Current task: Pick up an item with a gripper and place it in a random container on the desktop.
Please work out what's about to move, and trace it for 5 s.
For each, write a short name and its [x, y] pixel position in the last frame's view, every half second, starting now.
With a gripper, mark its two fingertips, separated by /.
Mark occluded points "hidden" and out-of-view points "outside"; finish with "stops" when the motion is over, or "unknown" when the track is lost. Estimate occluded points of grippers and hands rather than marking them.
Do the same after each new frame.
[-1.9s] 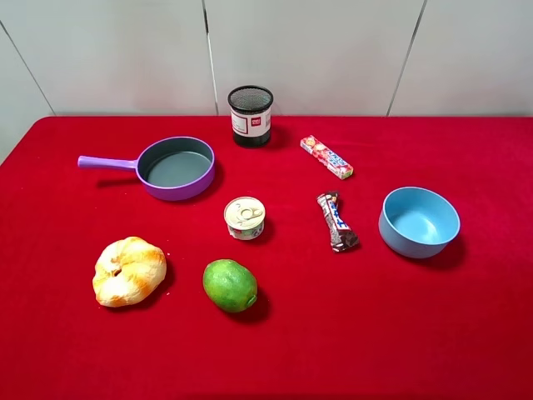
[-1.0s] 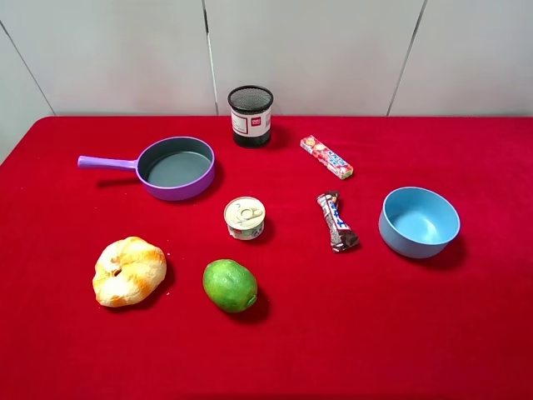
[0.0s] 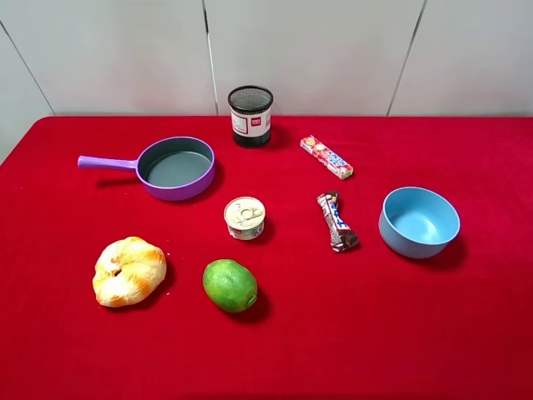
black robot gripper: outside outside outside outside [8, 237]/[9, 228] [71, 180]/[74, 173] [148, 154]/[152, 146] [213, 146]/[218, 139] [266, 153]/[271, 143] [304, 166]/[311, 147] [309, 181]/[322, 147]

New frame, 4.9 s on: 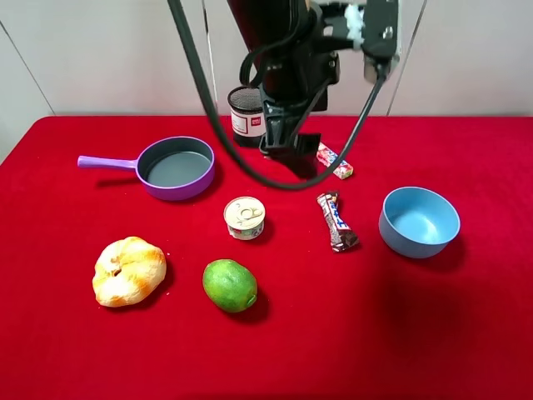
brown Snickers chocolate bar: [337, 222] [337, 222] [337, 222] [337, 222] [337, 222] [337, 222] [337, 222] [338, 222] [340, 222] [340, 220] [334, 206]
black robot gripper: [309, 177]/[319, 143] [308, 194]/[334, 161] [309, 210]/[346, 179] [313, 224]/[355, 195] [317, 232]/[359, 205] [318, 235]/[360, 210] [320, 237]/[361, 214] [324, 234]/[357, 216] [330, 230]/[352, 218] [333, 225]/[347, 218] [327, 211]/[341, 204]

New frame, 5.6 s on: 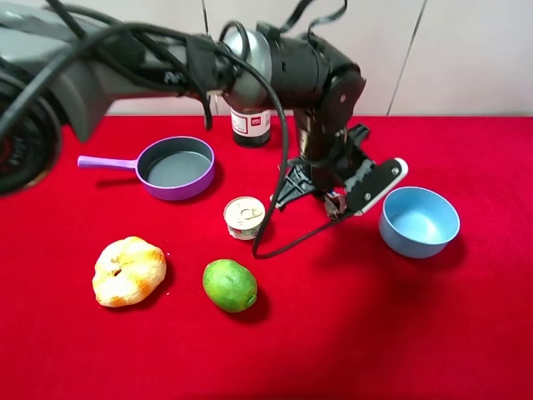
brown Snickers chocolate bar: [327, 190] [296, 160] [245, 135] [192, 116] [165, 129] [175, 146] [182, 152] [180, 155] [180, 155] [183, 162] [184, 164]
black robot gripper: [321, 196]/[335, 188] [288, 167]/[302, 159] [238, 143]/[250, 134] [186, 125]/[196, 114] [160, 137]/[170, 126] [171, 152]/[179, 142] [177, 159]/[186, 149] [176, 161]/[184, 150] [176, 162]/[184, 151] [170, 176]/[191, 143] [168, 180]/[192, 141]

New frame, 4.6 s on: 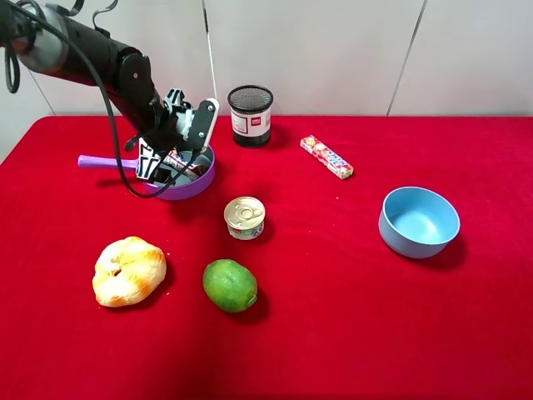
black robot gripper: [168, 180]/[192, 141] [167, 178]/[191, 139] [158, 167]/[177, 125] [125, 153]/[124, 99] [70, 171]/[62, 125] [20, 210]/[4, 168] outside outside outside outside outside

